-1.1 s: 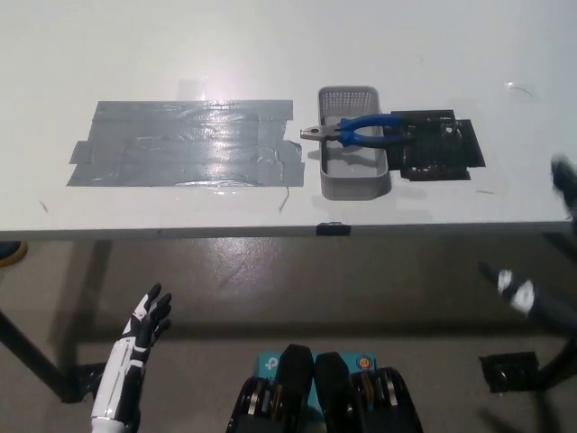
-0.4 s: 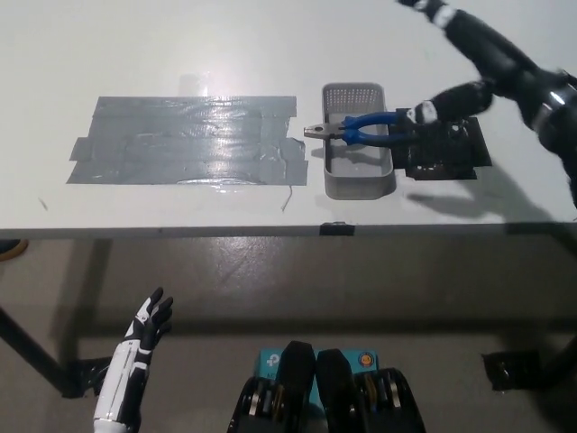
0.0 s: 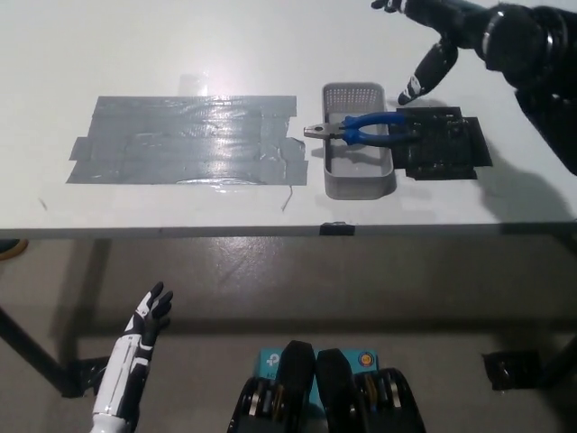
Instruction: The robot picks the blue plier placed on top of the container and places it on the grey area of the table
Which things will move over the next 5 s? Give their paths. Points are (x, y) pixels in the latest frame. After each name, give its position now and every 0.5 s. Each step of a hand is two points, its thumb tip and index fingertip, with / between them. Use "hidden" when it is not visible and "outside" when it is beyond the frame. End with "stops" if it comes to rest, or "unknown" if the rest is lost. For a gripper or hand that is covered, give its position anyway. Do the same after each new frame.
blue-handled pliers: (361, 131) (361, 131) (361, 131) (361, 131) (361, 131) (361, 131) (361, 131) (361, 131) (361, 120) (356, 76) (311, 37)
left robot hand: (168, 320)/(161, 283) (169, 318)/(163, 282) (168, 318)/(168, 283) (171, 321)/(169, 283) (172, 322)/(170, 282) (174, 319)/(171, 278) (175, 318)/(172, 278) (176, 317)/(173, 275) (177, 313)/(175, 272) (179, 310)/(177, 268) (184, 309)/(183, 267)
right robot hand: (401, 101)/(372, 5) (389, 128)/(362, 45) (365, 150)/(343, 73) (370, 157)/(352, 83) (376, 166)/(362, 96) (371, 170)/(356, 100) (369, 172)/(353, 105) (368, 172)/(354, 105) (366, 151)/(365, 106) (363, 102)/(360, 67) (324, 63)/(314, 29)

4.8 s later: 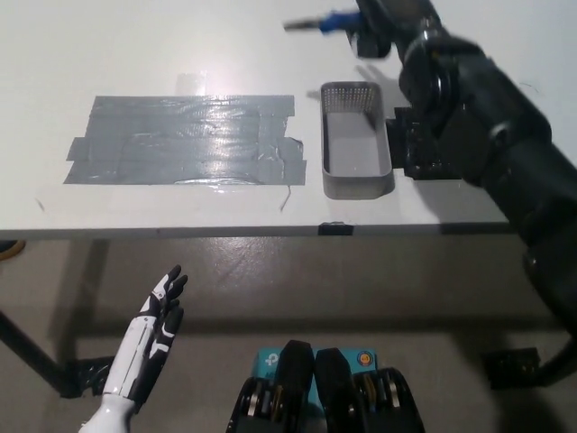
blue-handled pliers: (344, 22) (260, 59) (205, 108) (202, 151) (207, 155) stops
left robot hand: (180, 309)/(179, 266) (190, 311)/(189, 267) (200, 313)/(198, 268) (207, 314)/(205, 269) (209, 313)/(206, 267) (209, 305)/(205, 260) (213, 288)/(209, 247) (205, 270)/(202, 234) (181, 264)/(180, 230) (167, 266)/(165, 230) (164, 272)/(161, 236)
right robot hand: (356, 47)/(351, 16) (276, 86)/(258, 49) (219, 127)/(197, 76) (219, 149)/(201, 74) (239, 144)/(219, 51) outside (347, 56)/(388, 2) (416, 203)/(467, 80) (427, 301)/(496, 202) (429, 304)/(494, 219) (424, 306)/(485, 222)

